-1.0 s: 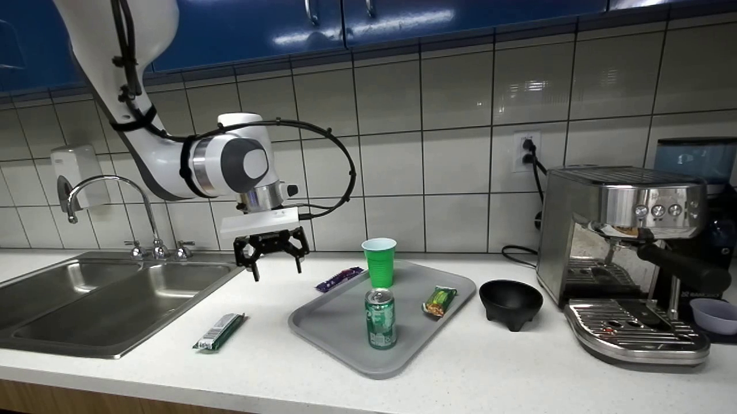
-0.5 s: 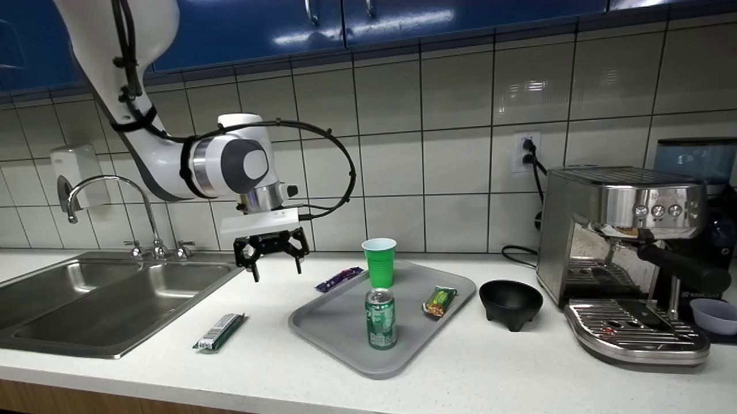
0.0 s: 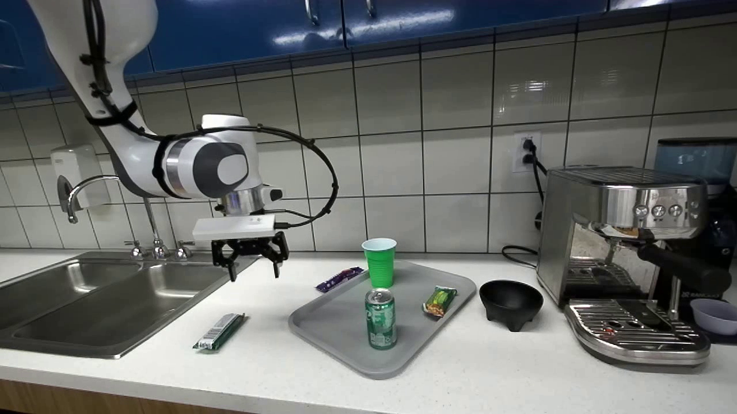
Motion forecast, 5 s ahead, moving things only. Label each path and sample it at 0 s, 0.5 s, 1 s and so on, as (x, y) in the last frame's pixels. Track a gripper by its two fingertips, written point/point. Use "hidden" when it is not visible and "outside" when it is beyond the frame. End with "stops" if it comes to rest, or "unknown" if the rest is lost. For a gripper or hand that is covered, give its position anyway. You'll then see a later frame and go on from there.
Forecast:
green and silver snack bar: (220, 331) (220, 331) (220, 331) (220, 331) (220, 331) (218, 332) (220, 327) (228, 314) (242, 296) (266, 283) (298, 285)
gripper: (276, 275)/(236, 280) (256, 285)/(213, 289) (244, 309)/(202, 313) (244, 320)/(204, 324) (238, 322)/(199, 326) (233, 325)/(201, 328) (228, 328)/(212, 330) (234, 321)/(219, 322) (253, 292)/(239, 293) (275, 280)/(263, 280) (305, 282)/(295, 281)

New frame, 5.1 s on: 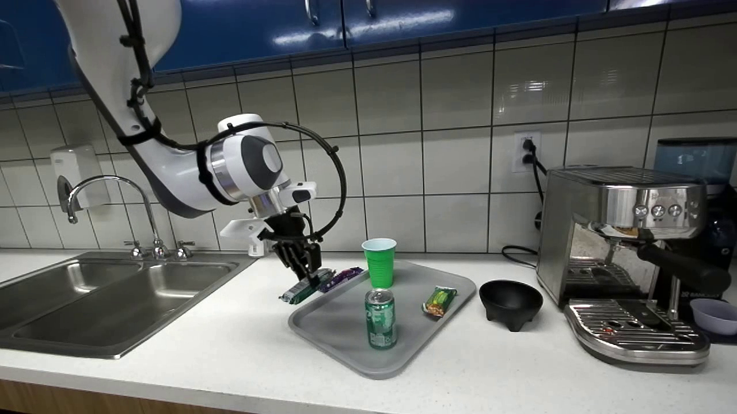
green and silver snack bar: (307, 286) (334, 298) (349, 304) (357, 310) stops
gripper: (315, 285)/(305, 283) (342, 296)/(331, 294) (361, 304)/(351, 303) (365, 305)/(351, 304) (360, 275)/(336, 273) (336, 269)/(310, 268) (305, 274)/(274, 274) (284, 279)/(247, 280) (262, 274)/(222, 274) (251, 268)/(210, 269) (252, 268)/(210, 270)

